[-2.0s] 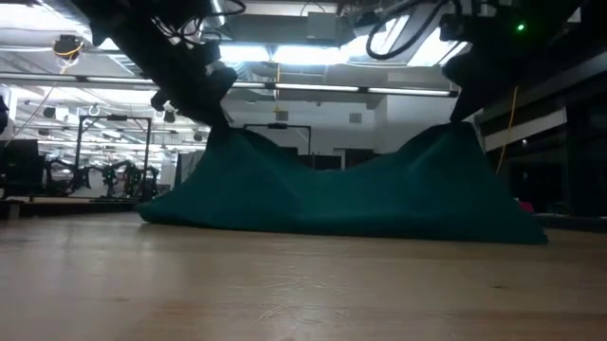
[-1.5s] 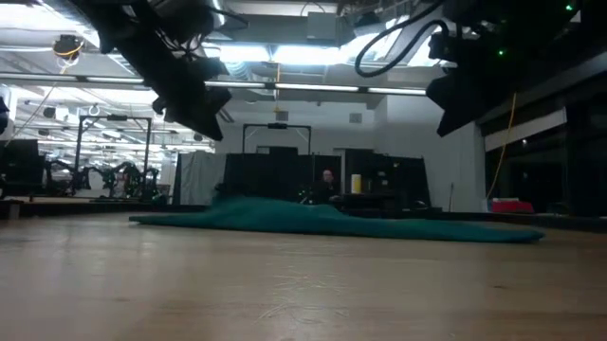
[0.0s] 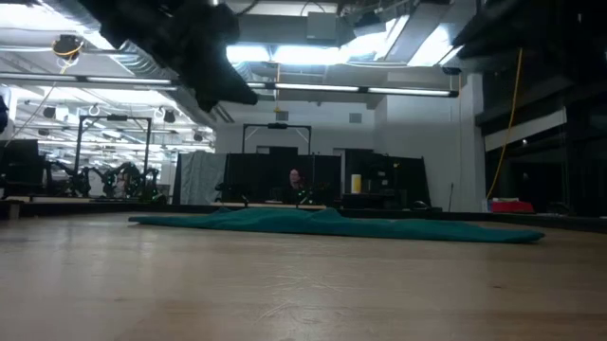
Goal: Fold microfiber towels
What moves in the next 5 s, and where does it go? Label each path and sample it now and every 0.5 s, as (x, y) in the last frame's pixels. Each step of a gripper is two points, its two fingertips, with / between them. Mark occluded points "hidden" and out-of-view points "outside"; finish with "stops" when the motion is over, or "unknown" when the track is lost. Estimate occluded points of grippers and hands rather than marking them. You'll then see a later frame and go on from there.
dark green towel: (327, 224) (327, 224) (327, 224) (327, 224) (327, 224) (378, 248) (333, 260) (220, 257) stops
robot's left gripper: (256, 100)/(256, 99) (259, 94)/(259, 94) (349, 122)/(349, 122) (436, 160)/(436, 160) (454, 212)/(454, 212) (445, 268)/(445, 268) (150, 271)/(150, 271) (203, 131)/(204, 131) (200, 151)/(201, 150) (182, 165)/(183, 165) (183, 171)/(186, 170)
robot's right gripper: (453, 48)/(457, 57) (494, 86)/(499, 94) (587, 113)/(587, 118) (593, 64)/(593, 70) outside outside outside outside (456, 37)/(464, 55) (353, 98)/(360, 111) (320, 156)/(328, 166)

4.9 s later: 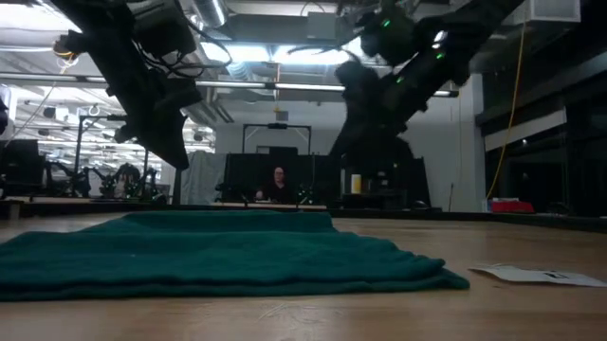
dark green towel: (220, 257) (220, 257) (220, 257) (220, 257) (220, 257) (220, 257) (220, 257) (220, 257) (220, 257) (220, 257) (242, 242)
robot's left gripper: (184, 169)/(186, 168) (182, 175)/(189, 170) (167, 194)/(176, 190) (172, 208)/(181, 204) (172, 216)/(181, 213) (181, 220)/(190, 215) (183, 219)/(193, 214) (187, 218)/(196, 213) (188, 217)/(197, 212) (188, 217)/(197, 212) (204, 203)/(204, 203)
robot's right gripper: (329, 154)/(337, 164) (307, 166)/(317, 175) (306, 174)/(317, 184) (307, 196)/(318, 205) (304, 193)/(315, 202) (280, 200)/(292, 211) (288, 203)/(299, 211) (294, 209)/(309, 217) (288, 208)/(302, 218) (282, 212)/(291, 218) (279, 202)/(279, 203)

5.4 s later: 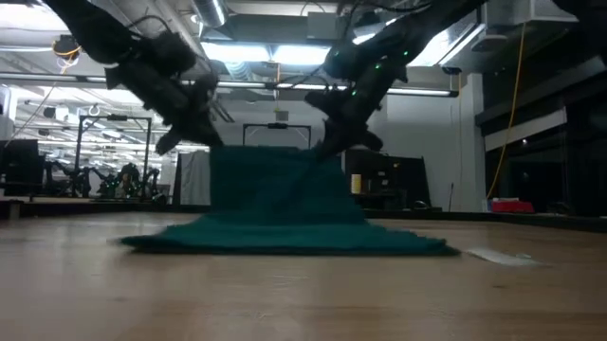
dark green towel: (284, 212) (298, 172) (300, 152) (293, 118) (279, 114) (255, 143) (269, 180) (265, 211) (249, 239) (244, 255) (247, 258)
robot's left gripper: (222, 150)/(222, 150) (238, 71)/(238, 71) (247, 57)/(247, 57) outside outside outside (171, 31)/(171, 31) (202, 78)/(203, 77) (211, 104)/(220, 95) (149, 135)/(151, 131) (95, 165)/(95, 159)
robot's right gripper: (319, 162)/(320, 162) (341, 106)/(341, 106) (342, 84)/(342, 84) (348, 4)/(348, 4) (358, 23)/(358, 23) outside (379, 60)/(379, 61) (361, 116)/(361, 116) (353, 136)/(362, 143) (351, 114)/(361, 131) (362, 48)/(367, 67)

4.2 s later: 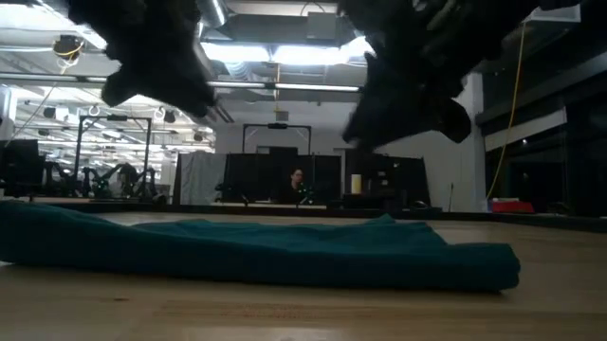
dark green towel: (242, 253) (245, 256) (248, 260) (251, 263) (251, 263) (251, 263) (253, 265) (252, 269) (246, 270) (252, 240) (268, 192)
robot's left gripper: (207, 113)/(215, 104) (118, 120)/(118, 112) (98, 233)/(98, 231) outside outside outside outside outside outside outside outside
robot's right gripper: (346, 139)/(358, 148) (356, 54)/(363, 78) (367, 33)/(371, 49) outside/(416, 17) (511, 70)/(502, 90) (553, 157)/(503, 190) (491, 200)/(451, 223) (503, 241)/(457, 257) (471, 263)/(437, 275) (474, 272)/(441, 282) (448, 307)/(444, 308)

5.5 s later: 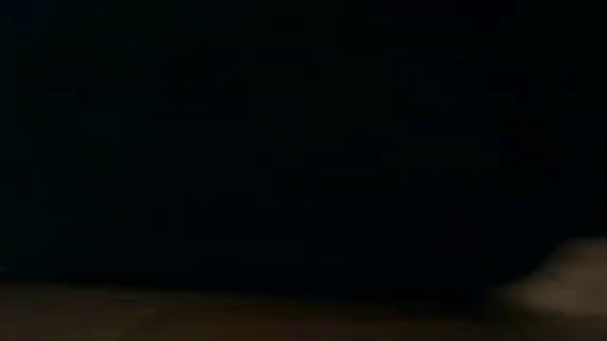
dark green towel: (285, 144) (256, 142) (228, 212) (282, 163) (292, 173) (301, 183) (305, 194) (311, 212) (310, 226) stops
robot's left gripper: outside outside (196, 162)/(196, 162) (242, 104)/(242, 104) outside (238, 120)/(238, 120) (215, 146)/(215, 146) (207, 190)/(207, 189) (202, 130)/(198, 125) (178, 113)/(178, 113) (210, 106)/(210, 106)
robot's right gripper: outside outside (335, 162)/(335, 162) (340, 98)/(340, 98) outside (404, 104)/(404, 104) (409, 152)/(409, 152) (423, 191)/(422, 191) (388, 157)/(388, 160) (469, 115)/(469, 116) (534, 64)/(531, 66)

